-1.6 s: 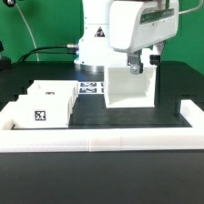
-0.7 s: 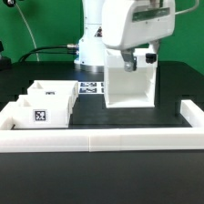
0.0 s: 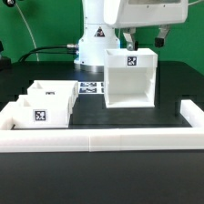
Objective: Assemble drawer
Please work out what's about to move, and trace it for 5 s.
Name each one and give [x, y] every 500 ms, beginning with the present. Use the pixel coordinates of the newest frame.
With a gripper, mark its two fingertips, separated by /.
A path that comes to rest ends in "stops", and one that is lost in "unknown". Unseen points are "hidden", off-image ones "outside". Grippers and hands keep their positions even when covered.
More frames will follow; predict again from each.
white drawer housing: [130, 78] [130, 78] [130, 78] [130, 78] [130, 78] [128, 78] [127, 79] [127, 79] [132, 87] [135, 91] [137, 94]
gripper: [135, 50]/[157, 47] [130, 46]/[156, 45] [135, 46]/[163, 44] [134, 49]/[162, 47] [134, 58]/[161, 56] [141, 58]/[155, 56] [147, 57]/[149, 57] [147, 57]/[149, 57] [153, 63]/[154, 63] [162, 70]/[165, 69] [161, 69]/[163, 69]

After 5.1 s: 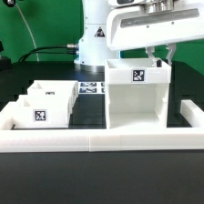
white drawer housing: [137, 95] [143, 93] [150, 90] [157, 89] [164, 91] [169, 95] [172, 98] [175, 101] stops
gripper: [161, 69]/[163, 69] [173, 70]/[176, 70] [177, 67]/[179, 67] [176, 70]/[177, 70] [175, 71]/[176, 71] [186, 79]/[187, 79] [194, 84]/[195, 84] [190, 83]/[200, 83] [189, 82]/[202, 81] [159, 55]/[183, 45] [149, 57]/[185, 48]

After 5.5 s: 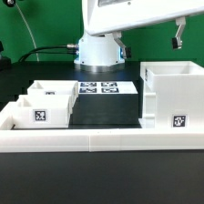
gripper: [132, 57]/[172, 50] [116, 60]/[153, 55] [76, 69]/[110, 65] [75, 69]/[109, 66] [61, 85]/[93, 82] [56, 92]/[88, 90] [54, 99]/[85, 97] [54, 110]/[85, 107] [51, 112]/[78, 109] [65, 110]/[70, 110] [65, 110]/[69, 110]

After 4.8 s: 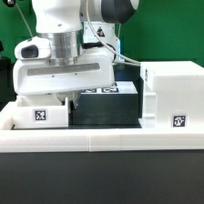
white drawer with knob: [42, 111] [48, 112] [54, 113] [55, 113] [55, 113] [55, 113] [55, 113] [56, 111] [59, 108] [64, 107] [69, 106]
gripper: [65, 110]/[69, 110] [70, 106]/[74, 106] [74, 100]/[76, 100] [69, 101]/[79, 99] [60, 103]/[88, 98] [63, 115]/[92, 108] [66, 114]/[83, 110] [74, 112]/[75, 112] [78, 99]/[79, 98] [76, 101]/[78, 100] [74, 100]/[75, 99]

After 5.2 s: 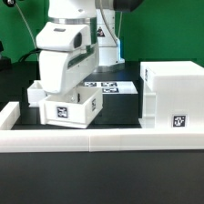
white drawer with knob: [71, 106] [85, 108] [95, 112] [102, 115] [117, 118] [123, 120] [126, 120] [128, 120] [130, 120] [134, 120] [135, 120]
gripper: [76, 102]/[77, 101] [78, 103]/[78, 102] [92, 108]/[92, 107] [94, 110]/[94, 110] [105, 112]/[105, 111] [108, 116]/[108, 115] [115, 116]/[115, 115] [115, 116]/[115, 115] [116, 116]/[116, 115] [116, 116]/[116, 115] [121, 117]/[121, 116]

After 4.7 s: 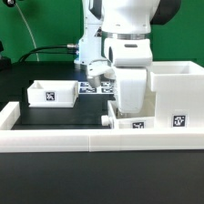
white drawer with knob: [135, 120] [135, 120] [135, 120] [135, 120] [136, 119] [136, 119] [142, 119] [160, 118] [167, 118] stops
gripper: [120, 117]/[120, 116] [121, 117]/[121, 116] [124, 113]/[120, 102] [110, 98]/[106, 87] [81, 107]/[78, 94] [76, 122]/[75, 107] [102, 125]/[101, 109] [122, 124]/[121, 107] [129, 123]/[129, 106] [97, 112]/[101, 97] [74, 94]/[81, 81]

